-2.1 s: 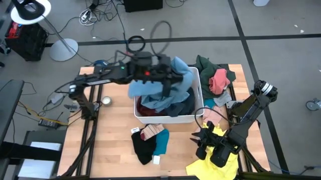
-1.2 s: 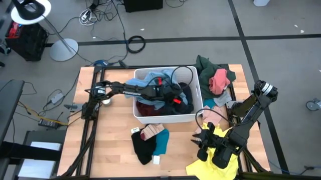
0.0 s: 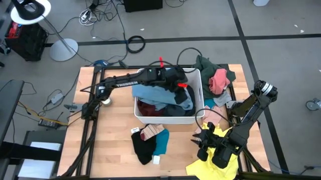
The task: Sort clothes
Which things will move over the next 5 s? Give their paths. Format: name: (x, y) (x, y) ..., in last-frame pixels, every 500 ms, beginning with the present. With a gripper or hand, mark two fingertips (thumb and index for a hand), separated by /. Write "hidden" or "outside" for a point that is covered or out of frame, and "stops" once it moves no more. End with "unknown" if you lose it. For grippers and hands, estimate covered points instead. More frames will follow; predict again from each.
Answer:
light blue garment: (162, 93) (163, 92) (164, 91) (164, 90) (164, 90) (164, 90) (164, 90) (163, 90) (163, 89) (161, 87) (165, 90)
robot's left gripper: (183, 88)/(185, 92) (172, 82)/(174, 86) (163, 90)/(164, 95) (141, 93)/(142, 97) (128, 87)/(130, 90) (129, 88)/(131, 90) (131, 94)/(132, 97) (133, 89)/(135, 93) (135, 88)/(136, 89) (138, 74)/(138, 74) (149, 78)/(149, 78)

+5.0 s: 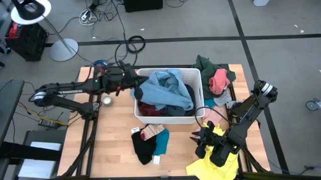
light blue garment: (165, 90) (165, 90) (173, 92) stops
white plastic bin: (169, 96) (169, 96) (180, 98) stops
robot's left gripper: (149, 78)/(149, 78) (157, 88)/(157, 88) (170, 102)/(170, 102) (170, 98)/(170, 98) (165, 90)/(165, 90) (145, 90)/(145, 90) (132, 98)/(132, 98) (132, 96)/(133, 101) (138, 99)/(141, 105) (141, 93)/(144, 98) (144, 89)/(144, 89)

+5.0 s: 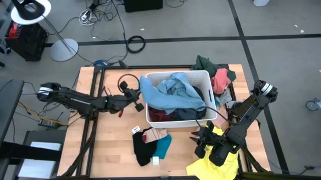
light blue garment: (173, 93) (175, 92) (177, 94) (177, 94) (177, 94) (177, 94) (165, 88) (152, 79) (149, 77) (150, 73) (150, 71)
white plastic bin: (180, 99) (180, 99) (180, 99) (180, 99) (180, 99) (180, 99) (168, 92) (154, 83) (151, 81) (152, 77) (152, 76)
robot's left gripper: (144, 89)/(144, 89) (161, 86)/(161, 86) (171, 93)/(172, 96) (160, 92)/(162, 97) (139, 99)/(139, 103) (128, 114)/(129, 118) (126, 116)/(127, 120) (126, 116)/(127, 120) (129, 117)/(130, 120) (130, 102)/(132, 105) (136, 113)/(136, 115)
robot's right gripper: (190, 137)/(192, 133) (191, 138)/(192, 134) (191, 139)/(192, 135) (192, 140)/(193, 136) (198, 140)/(200, 136) (218, 123)/(218, 123) (205, 110)/(205, 110) (178, 99)/(178, 99) (177, 109)/(177, 109) (186, 126)/(186, 126) (182, 135)/(182, 135)

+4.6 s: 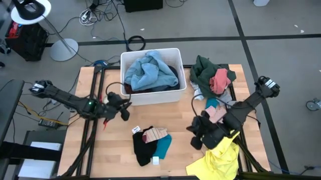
yellow shirt: (216, 155) (216, 155) (216, 155) (216, 155) (216, 155) (209, 152) (204, 149) (200, 137) (178, 98) (168, 82) (169, 93)
pale pink garment: (211, 131) (211, 131) (211, 131) (211, 131) (211, 131) (207, 128) (204, 125) hidden (187, 119) (183, 116) (183, 116)
robot's left gripper: (130, 100)/(132, 103) (135, 118)/(135, 120) (139, 129)/(139, 130) (141, 130)/(141, 132) stops
robot's right gripper: (187, 129)/(187, 129) (181, 135)/(181, 135) (195, 132)/(196, 131) (215, 136)/(217, 132) (217, 146)/(223, 139) (209, 150)/(215, 144) (205, 132)/(206, 131) (197, 109)/(197, 108) (182, 52)/(183, 51) (166, 57)/(166, 56) (162, 82)/(165, 80)

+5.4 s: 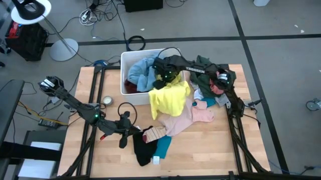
yellow shirt: (170, 96) (169, 91) (169, 91) (167, 92) (164, 94) (161, 96) (168, 73) stops
human hand: outside outside outside outside outside (277, 26)/(273, 30) (279, 50)/(274, 54) outside outside outside outside
robot's right gripper: (161, 87)/(167, 83) (168, 74)/(174, 68) (181, 98)/(188, 90) (174, 106)/(181, 100) (171, 101)/(174, 99) (161, 91)/(161, 91) (171, 38)/(171, 38) (165, 61)/(165, 61) (161, 80)/(161, 80) (161, 84)/(162, 83) (162, 76)/(165, 72)

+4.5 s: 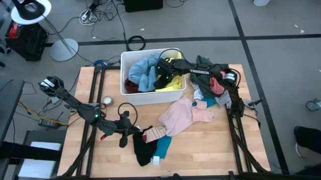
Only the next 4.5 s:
coral pink cloth: (220, 81) (220, 81) (220, 81) (220, 81) (220, 81) (220, 81) (212, 76) (200, 67) (188, 58) (165, 70)
robot's left gripper: (140, 130)/(140, 132) (140, 130)/(140, 132) (140, 130)/(140, 132) (140, 130)/(140, 132) (140, 130)/(140, 132) (141, 128)/(141, 130) (143, 121)/(143, 123) (145, 112)/(146, 113) stops
robot's right gripper: (161, 84)/(162, 83) (162, 76)/(165, 72) (179, 80)/(182, 76) (199, 88)/(203, 86) (216, 83)/(224, 82) (216, 86)/(224, 85) (216, 89)/(217, 89) (210, 73)/(210, 73) (185, 49)/(185, 49) (157, 54)/(157, 54)

